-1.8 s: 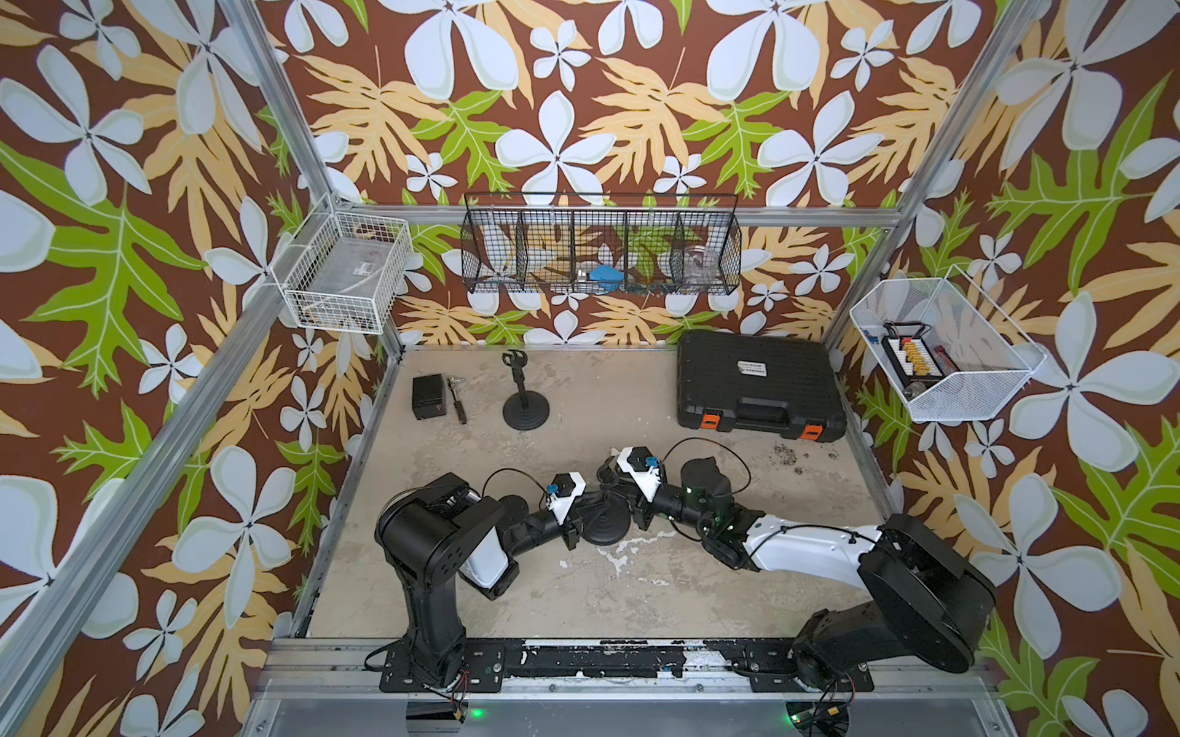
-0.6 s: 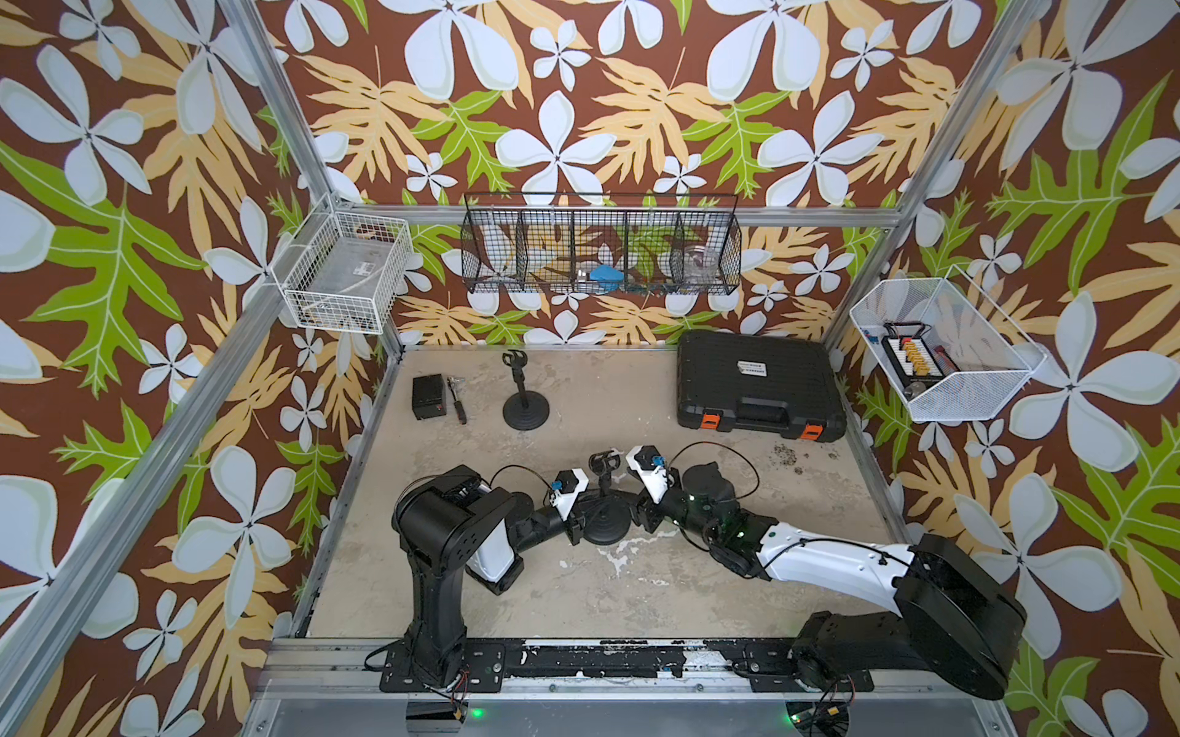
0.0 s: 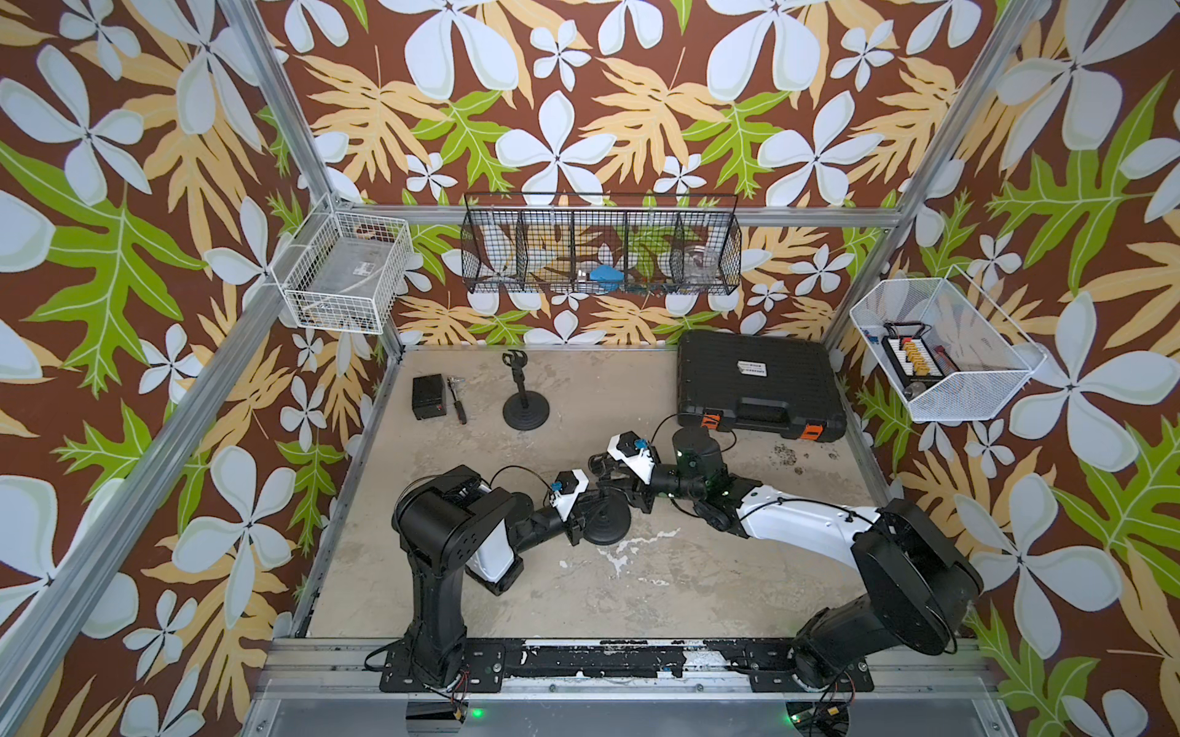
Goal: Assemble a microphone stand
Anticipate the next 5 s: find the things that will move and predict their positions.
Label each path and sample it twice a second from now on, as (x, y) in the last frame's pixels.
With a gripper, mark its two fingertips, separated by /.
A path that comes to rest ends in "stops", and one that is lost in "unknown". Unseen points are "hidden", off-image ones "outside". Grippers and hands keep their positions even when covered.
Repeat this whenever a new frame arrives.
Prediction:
robot's right gripper: (597, 484)/(603, 467) (596, 484)/(599, 476) (599, 477)/(608, 472) (597, 476)/(606, 471) (590, 502)/(609, 481) (613, 497)/(622, 478) (603, 488)/(610, 468) (596, 481)/(598, 473) (595, 483)/(600, 476) (598, 477)/(606, 473) (607, 508)/(625, 484)

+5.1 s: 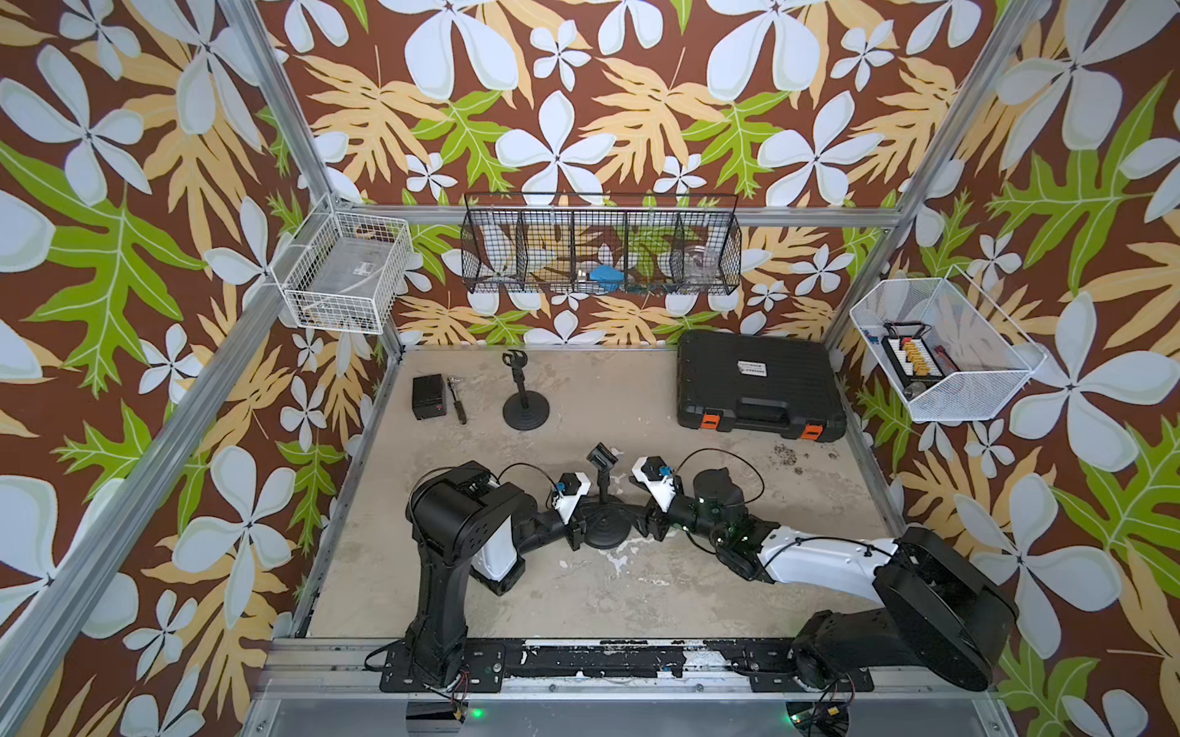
robot's right gripper: (612, 506)/(628, 482) (618, 484)/(627, 464) (604, 485)/(608, 466) (600, 486)/(602, 478) (600, 500)/(604, 491) (604, 500)/(609, 492) (605, 492)/(612, 486) (604, 488)/(611, 482) (607, 512)/(619, 490) (593, 495)/(598, 477) (596, 498)/(597, 489)

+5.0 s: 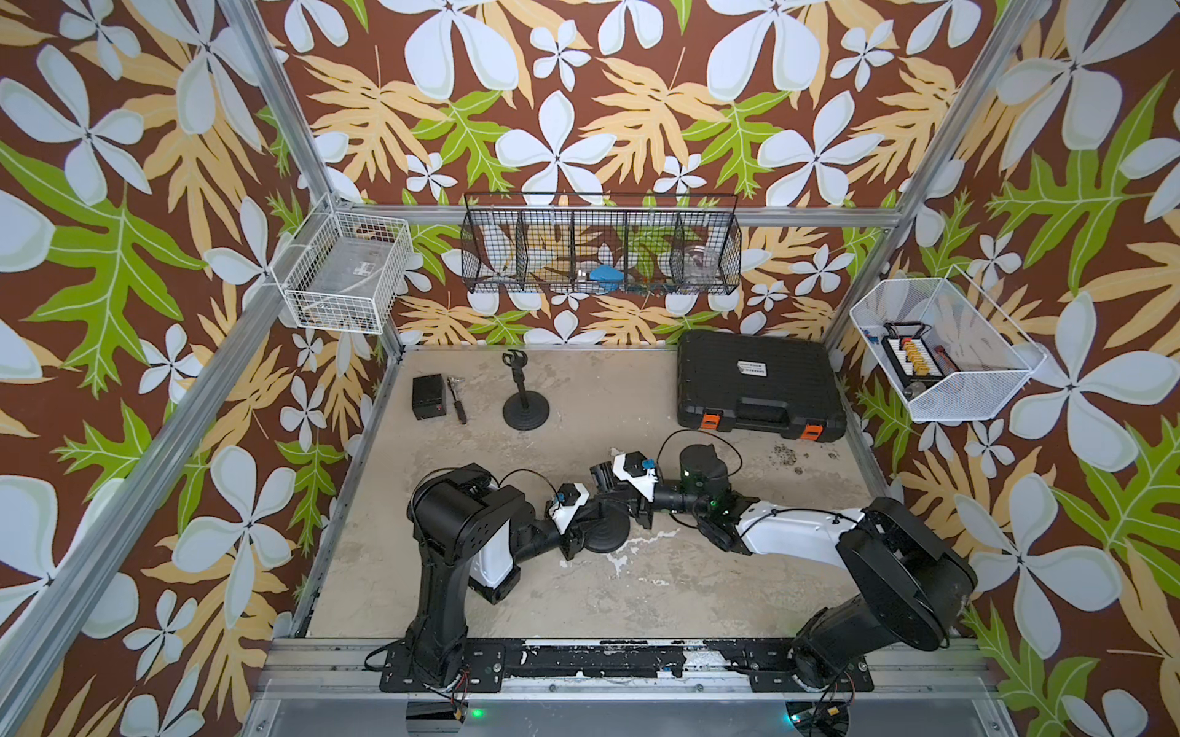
robot's right gripper: (596, 498)/(597, 489) (608, 492)/(614, 484) (604, 483)/(611, 477) (598, 486)/(605, 479) (591, 493)/(601, 481) (605, 499)/(615, 477) (591, 494)/(595, 478) (595, 498)/(597, 489) (599, 497)/(606, 490) (597, 490)/(605, 485) (604, 500)/(620, 479)

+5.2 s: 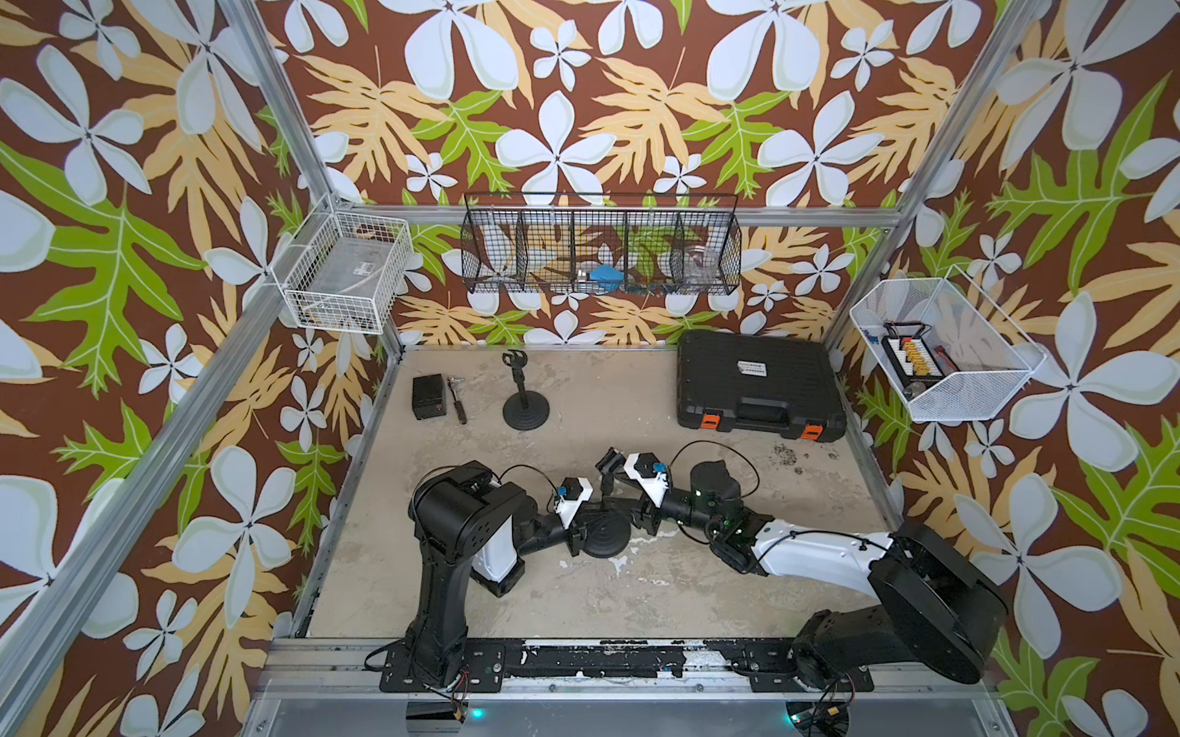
robot's right gripper: (604, 498)/(614, 477) (597, 492)/(599, 486) (593, 505)/(596, 495) (593, 500)/(597, 491) (593, 500)/(597, 491) (593, 500)/(597, 490) (602, 498)/(608, 490) (603, 508)/(620, 488) (612, 501)/(621, 479) (600, 497)/(601, 491) (603, 496)/(608, 488)

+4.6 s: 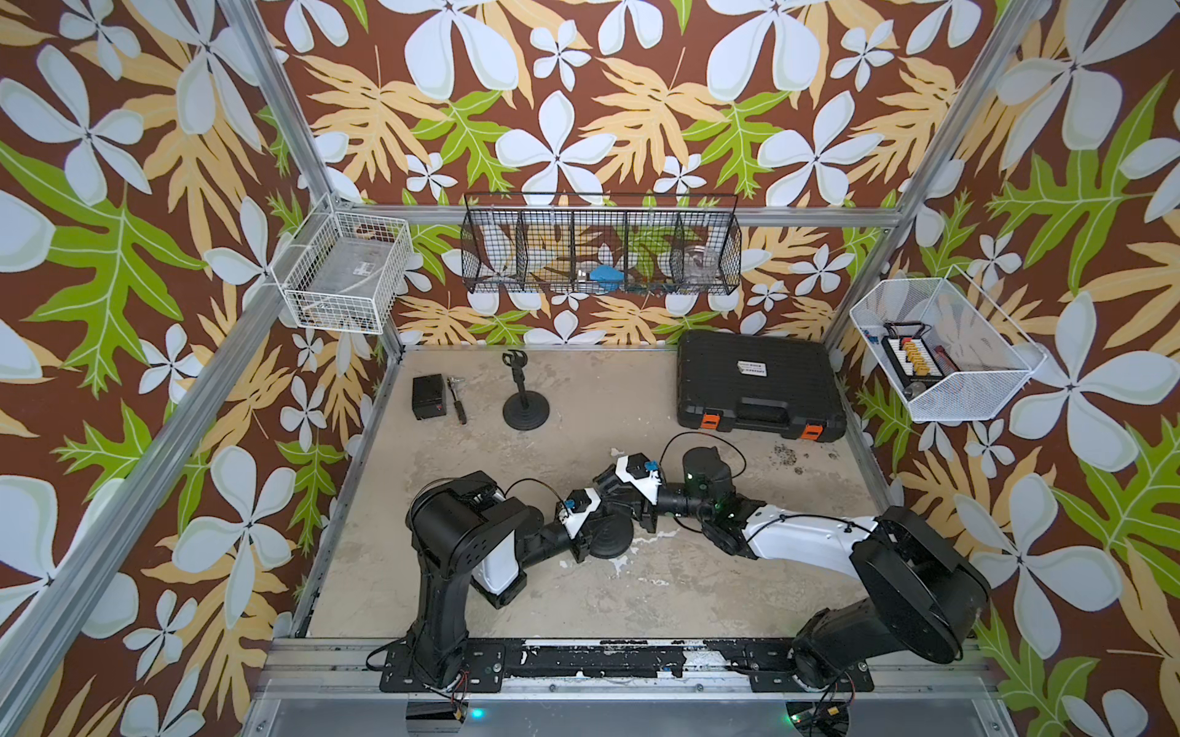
robot's right gripper: (599, 500)/(601, 492) (604, 493)/(610, 485) (602, 488)/(609, 481) (606, 504)/(625, 482) (615, 507)/(623, 486) (608, 496)/(612, 485) (602, 498)/(605, 489) (604, 493)/(611, 485) (599, 488)/(606, 481) (614, 502)/(628, 481) (607, 499)/(615, 475)

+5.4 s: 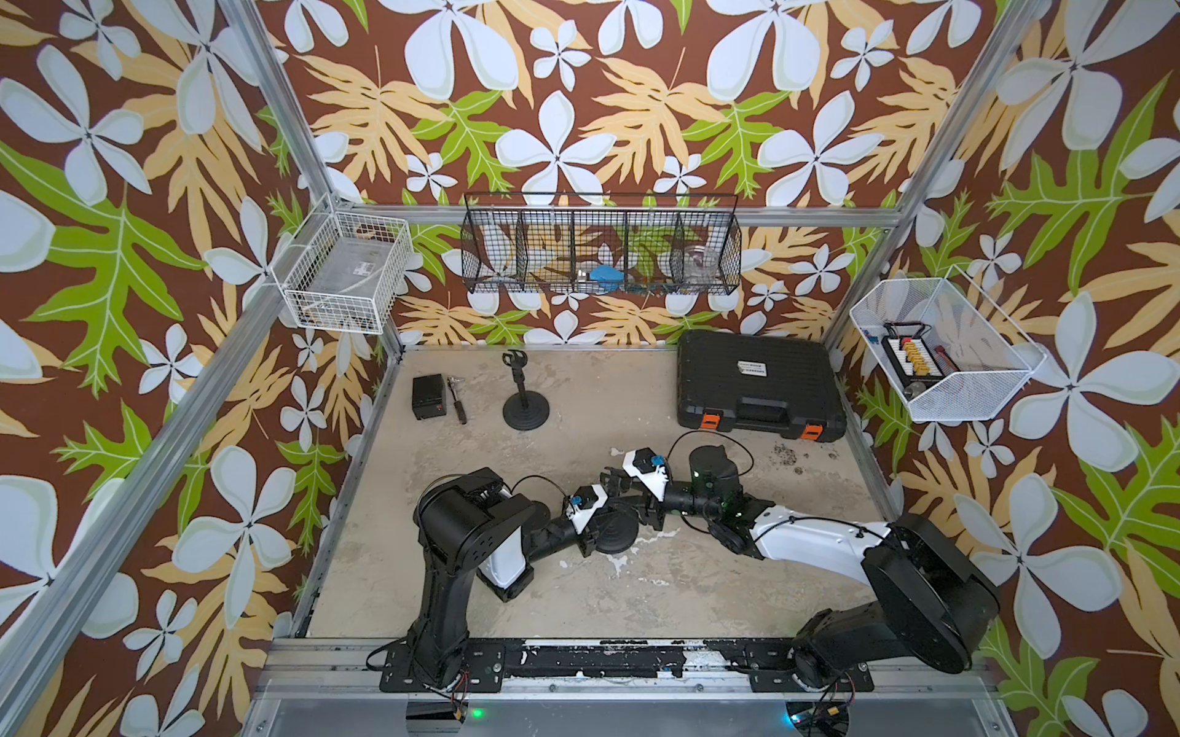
robot's right gripper: (606, 500)/(612, 482) (607, 495)/(609, 489) (611, 489)/(617, 482) (605, 486)/(612, 480) (621, 501)/(638, 475) (607, 498)/(613, 478) (605, 493)/(610, 484) (613, 488)/(621, 480) (603, 485)/(611, 478) (598, 488)/(621, 466) (619, 510)/(632, 483)

